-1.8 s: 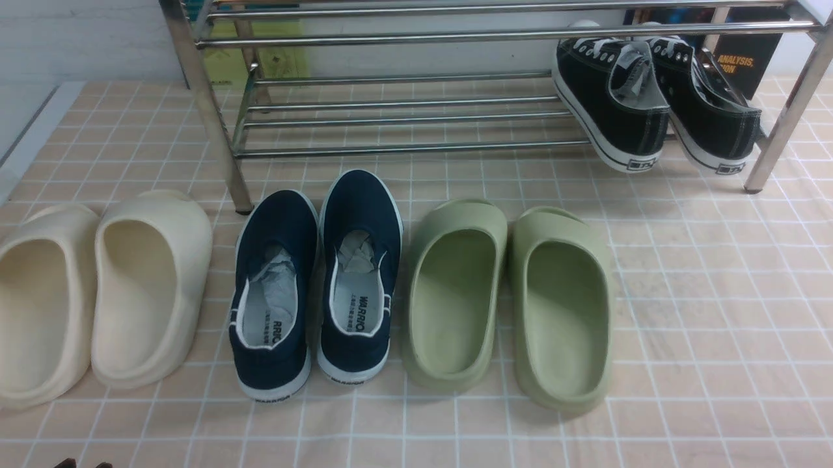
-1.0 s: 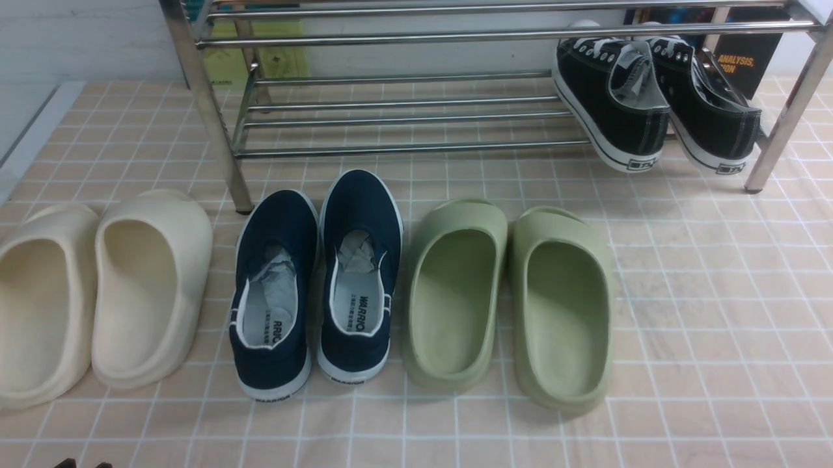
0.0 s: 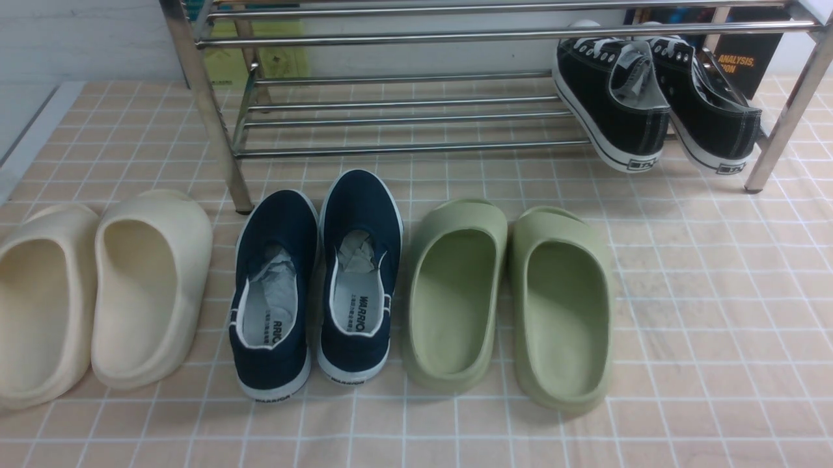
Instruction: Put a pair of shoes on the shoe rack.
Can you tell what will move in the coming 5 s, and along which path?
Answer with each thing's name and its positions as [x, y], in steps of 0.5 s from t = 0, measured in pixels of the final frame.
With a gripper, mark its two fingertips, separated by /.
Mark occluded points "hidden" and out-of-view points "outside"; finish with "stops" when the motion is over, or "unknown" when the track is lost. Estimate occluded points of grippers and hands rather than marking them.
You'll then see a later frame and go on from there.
navy canvas shoe: [275, 294] [275, 294] [275, 294] [275, 294] [275, 294] [245, 289] [258, 221] [281, 144] [328, 112] [341, 128] [346, 116]
robot's left gripper: outside outside [87, 209]/[95, 209] [234, 277]/[243, 276] [244, 285]/[279, 286] [233, 260]/[237, 261] [232, 150]/[237, 150] [291, 58]/[296, 57] [333, 46]/[336, 45] [339, 84]/[342, 84] [351, 70]/[355, 70]

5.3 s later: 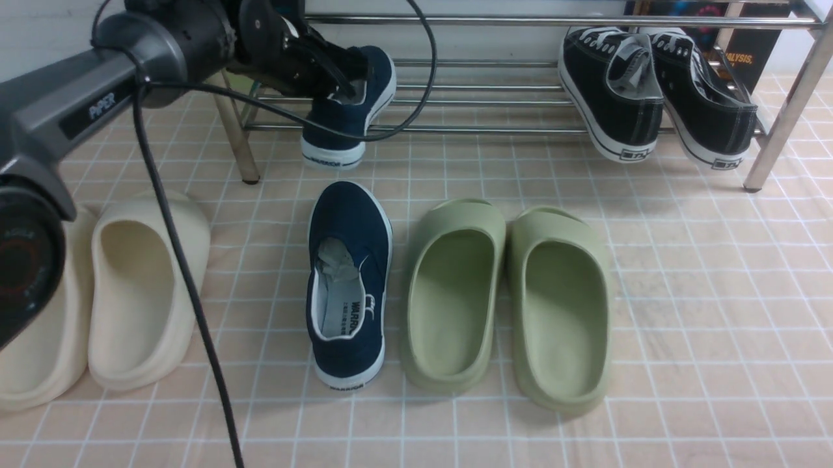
navy canvas shoe: [348, 105] [350, 107] [351, 107] [335, 94] [311, 82] [309, 87] [307, 87] [303, 88] [293, 86] stops
robot's left gripper: [359, 66]/[362, 66] [349, 86]/[370, 87] [346, 90]/[353, 90] [329, 49]/[333, 49] [325, 61]/[329, 60] [296, 68]/[331, 63] [334, 79]/[337, 78] [337, 99]/[337, 99] [300, 81]/[301, 81] [305, 122]/[308, 122] [316, 269]/[356, 270]

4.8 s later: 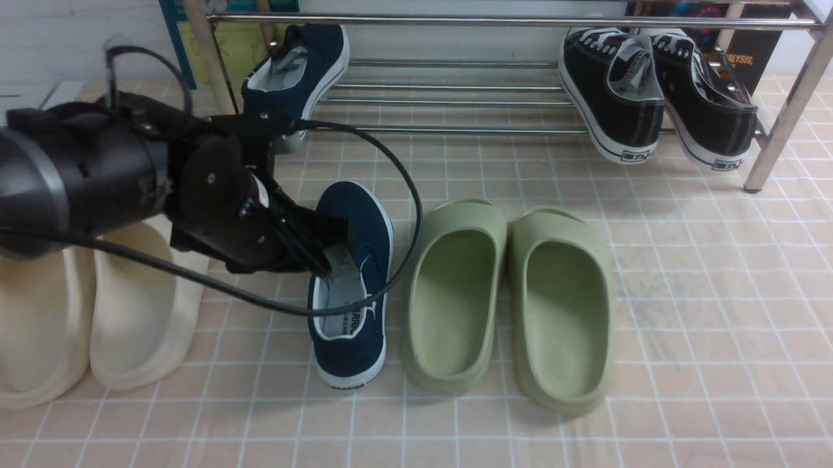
navy canvas shoe: [349, 285] [346, 285] [367, 185] [370, 109] [356, 87] [358, 87] [366, 83] [371, 80] [362, 78] [361, 78] [376, 82]
robot's left gripper: [316, 242]/[338, 242] [336, 288]/[349, 288] [356, 155]/[358, 156] [370, 94]/[372, 94] [365, 60]/[368, 60] [348, 60]/[382, 58] [356, 81]/[360, 81] [377, 65]/[379, 64] [357, 60]/[372, 56] [346, 76]/[371, 73] [377, 82]/[380, 82]

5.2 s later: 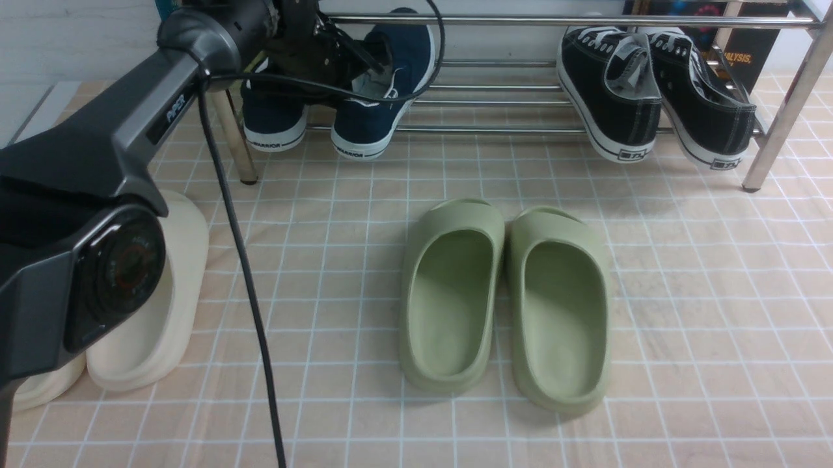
navy canvas shoe: [384, 83] [371, 88] stops
robot's left gripper: [371, 81]/[374, 80] [342, 70]/[373, 58] outside outside [35, 170]/[36, 171] [142, 403]/[144, 404] [123, 466]/[127, 467] [101, 452]/[107, 453] [93, 452]/[100, 453] stops

